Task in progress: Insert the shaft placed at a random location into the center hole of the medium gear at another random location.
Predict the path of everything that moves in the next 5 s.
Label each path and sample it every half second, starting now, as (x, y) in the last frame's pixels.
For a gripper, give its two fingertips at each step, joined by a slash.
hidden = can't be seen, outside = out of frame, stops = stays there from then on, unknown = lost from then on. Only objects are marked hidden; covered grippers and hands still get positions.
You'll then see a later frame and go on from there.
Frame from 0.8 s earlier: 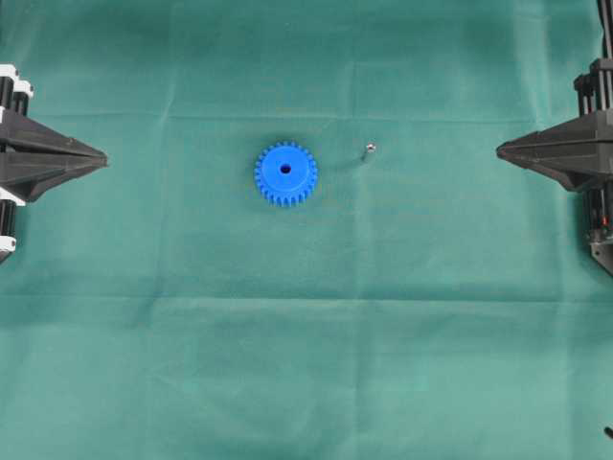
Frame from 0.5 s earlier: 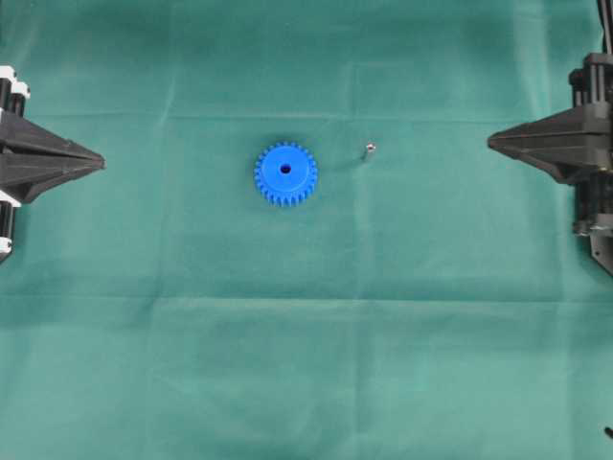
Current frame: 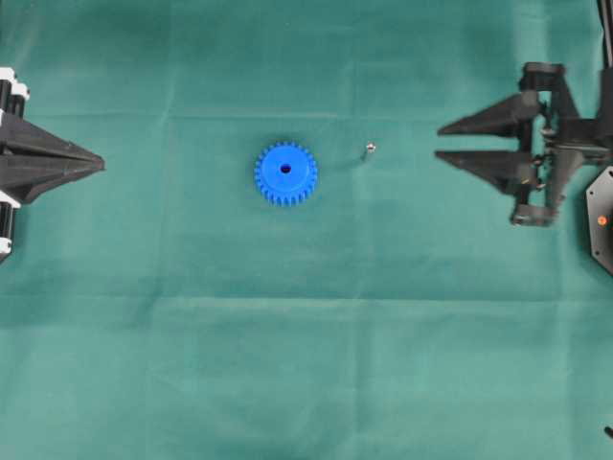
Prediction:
small metal shaft: (369, 152) (369, 152) (369, 152) (369, 152) (369, 149) (369, 144) (369, 139) (352, 138) (321, 141) (284, 151) (277, 152)
robot's right gripper: (430, 157)/(433, 122) (376, 167)/(385, 113) (359, 171)/(371, 123) (359, 169)/(370, 125) (362, 150)/(363, 143) (362, 147)/(363, 140) (363, 133)/(365, 125) (362, 132)/(364, 124) (312, 137)/(313, 129) (271, 147)/(272, 139) (268, 148)/(270, 139)

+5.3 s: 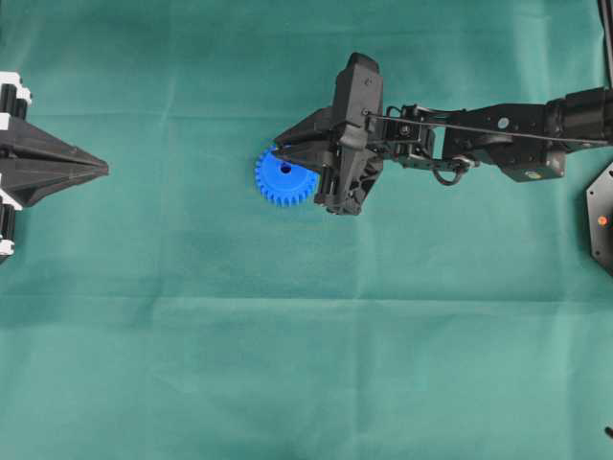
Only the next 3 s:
small metal shaft: (277, 153) (277, 152) (278, 151) (279, 154) (281, 159) (283, 165) (283, 166)
robot's right gripper: (270, 150)/(271, 142) (267, 151)/(268, 143) (270, 145)/(272, 137) (271, 152)/(272, 143) (272, 157)/(273, 149) (273, 164)/(275, 156) (275, 166)/(276, 159)

